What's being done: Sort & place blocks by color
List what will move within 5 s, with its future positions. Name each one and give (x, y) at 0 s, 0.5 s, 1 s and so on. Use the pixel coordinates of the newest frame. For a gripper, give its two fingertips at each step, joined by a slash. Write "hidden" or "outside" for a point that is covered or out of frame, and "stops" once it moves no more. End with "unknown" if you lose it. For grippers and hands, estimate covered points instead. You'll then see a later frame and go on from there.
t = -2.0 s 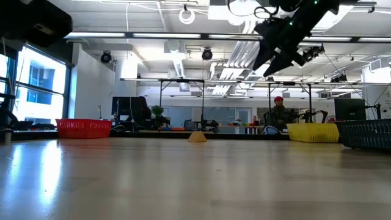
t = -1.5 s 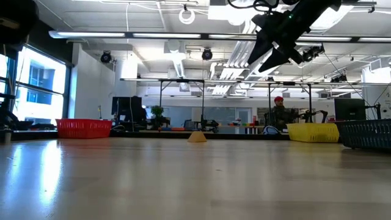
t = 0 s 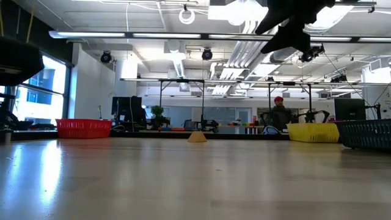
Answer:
green rectangular block: hidden (96, 101) (177, 52) (197, 50) (209, 51) (228, 70) (266, 85) (298, 82) (312, 81) hidden hidden
robot's left gripper: outside (129, 99)/(124, 104) (183, 57)/(185, 60) (195, 56)/(198, 59) (206, 53)/(210, 56) (210, 64)/(215, 65) (214, 72)/(217, 72) (213, 74)/(214, 71) (209, 73)/(208, 67) stops
robot's right gripper: (256, 36)/(261, 53) (263, 23)/(271, 44) (233, 21)/(242, 47) (209, 25)/(219, 50) (208, 40)/(217, 57) (221, 59)/(223, 62) (260, 89)/(262, 91) (296, 74)/(298, 75) (316, 82)/(318, 82) (369, 89)/(372, 88) outside

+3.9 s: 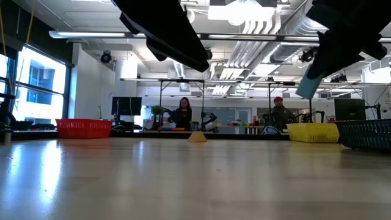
robot's left gripper: (210, 73)/(210, 69) (208, 72)/(206, 66) (209, 71)/(207, 65) (201, 77)/(199, 73) (168, 39)/(160, 31) (151, 33)/(142, 24) (149, 55)/(141, 49) (159, 75)/(155, 69) (150, 29)/(146, 22) (139, 49)/(138, 45) (135, 56)/(134, 52)
robot's right gripper: (308, 78)/(310, 78) (358, 87)/(360, 86) outside (382, 105)/outside (324, 76)/(336, 76) (268, 71)/(277, 73) (220, 54)/(227, 59) (214, 49)/(219, 53) (210, 32)/(215, 36) (200, 57)/(202, 58) (206, 98)/(202, 96)

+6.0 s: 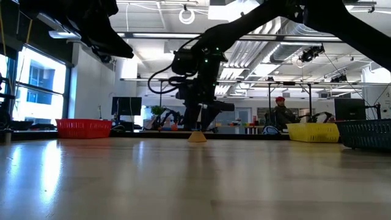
orange triangular block: (197, 137) (197, 137) (198, 137) (201, 129) (185, 94) (163, 75) (145, 60) (140, 58) (132, 64) (125, 70) (115, 78)
robot's left gripper: (135, 56)/(134, 53) (135, 56)/(134, 53) (135, 56)/(134, 53) (130, 63)/(130, 60) (127, 69)/(127, 68) (127, 69)/(127, 67) (131, 64)/(130, 64) (137, 54)/(137, 53) (138, 52)/(138, 51) (135, 58)/(135, 58) (108, 69)/(111, 71)
robot's right gripper: (202, 131)/(193, 128) (202, 138)/(193, 135) (201, 141)/(193, 138) (204, 132)/(200, 130) (185, 94)/(184, 94) (169, 73)/(168, 74) (144, 57)/(144, 57) (140, 54)/(140, 54) (139, 53)/(140, 54) (143, 56)/(144, 57) (153, 65)/(155, 64)

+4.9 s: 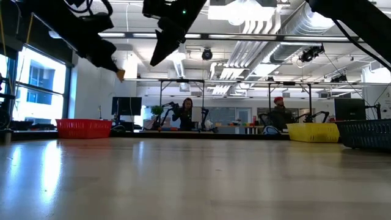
orange triangular block: (119, 75) (98, 89) (84, 104) hidden hidden hidden hidden hidden hidden hidden hidden
robot's left gripper: (112, 66)/(115, 68) (90, 81)/(95, 83) (79, 96)/(85, 99) (82, 98)/(90, 101) (111, 84)/(117, 82) (119, 87)/(121, 82) (110, 91)/(109, 85) (112, 78)/(109, 72) (114, 70)/(111, 66) stops
robot's right gripper: (152, 64)/(154, 63) (155, 65)/(156, 65) (155, 65)/(156, 65) (158, 68)/(159, 67) (165, 70)/(166, 72) (194, 104)/(194, 106) (203, 116)/(203, 116) (224, 91)/(226, 93) (263, 65)/(266, 72) (284, 52)/(284, 61) (287, 69)/(287, 77)

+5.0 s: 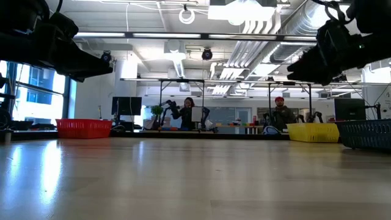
robot's right gripper: (287, 69)/(287, 77) (295, 72)/(294, 79) (301, 73)/(300, 80) stops

